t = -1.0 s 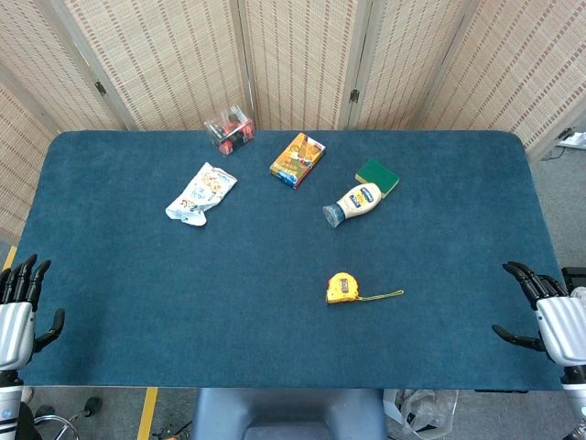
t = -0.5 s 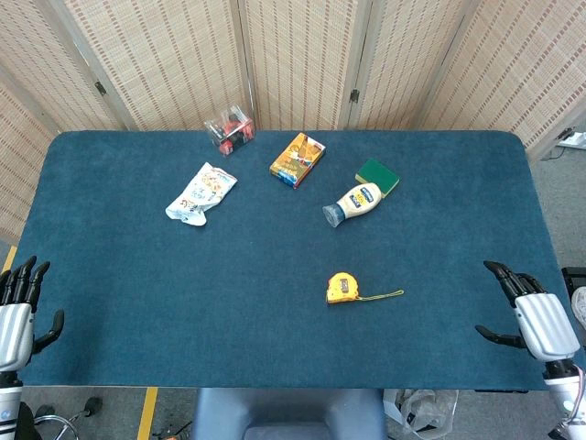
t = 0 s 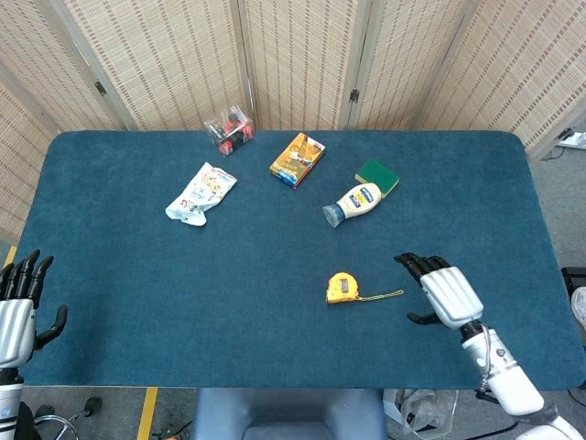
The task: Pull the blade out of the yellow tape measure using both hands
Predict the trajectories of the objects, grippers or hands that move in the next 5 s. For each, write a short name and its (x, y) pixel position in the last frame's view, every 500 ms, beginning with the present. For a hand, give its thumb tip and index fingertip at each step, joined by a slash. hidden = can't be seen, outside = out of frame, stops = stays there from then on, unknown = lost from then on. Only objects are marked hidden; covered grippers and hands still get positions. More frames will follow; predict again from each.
yellow tape measure: (342, 288) (342, 288) (342, 288) (342, 288) (316, 272) (270, 262) (252, 258) (237, 254) (231, 254) stops
left robot hand: (64, 306)/(52, 257) (61, 308)/(49, 258) (55, 310)/(43, 261) (56, 307)/(43, 258) (92, 285)/(84, 235) (152, 274)/(142, 218) (193, 273)/(182, 219) (217, 267)/(204, 215) (221, 267)/(210, 214) (218, 267)/(206, 214) (214, 264)/(202, 214)
right robot hand: (407, 315)/(395, 258) (359, 310)/(342, 263) (345, 306)/(329, 267) (343, 303)/(331, 272) (319, 290)/(309, 254) (272, 280)/(266, 243) (253, 276)/(249, 239) (237, 271)/(234, 236) (231, 271)/(228, 236) stops

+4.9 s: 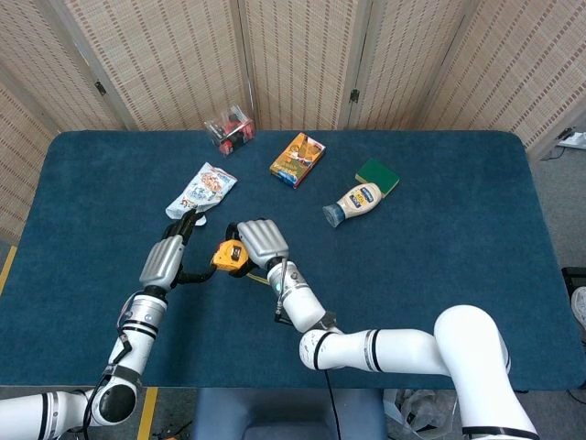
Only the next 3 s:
yellow tape measure: (230, 256) (233, 257) (236, 255) (241, 252) (254, 249) (283, 253) (326, 258)
left robot hand: (215, 266)/(203, 214) (209, 258)/(195, 212) (201, 254)/(197, 225) (196, 250)/(200, 247) (186, 247)/(190, 244) (167, 244)/(171, 241) (146, 242)/(149, 238)
right robot hand: (230, 273)/(227, 238) (233, 274)/(231, 239) (236, 272)/(234, 237) (241, 269)/(239, 235) (254, 266)/(252, 232) (283, 269)/(279, 236) (327, 276)/(322, 241)

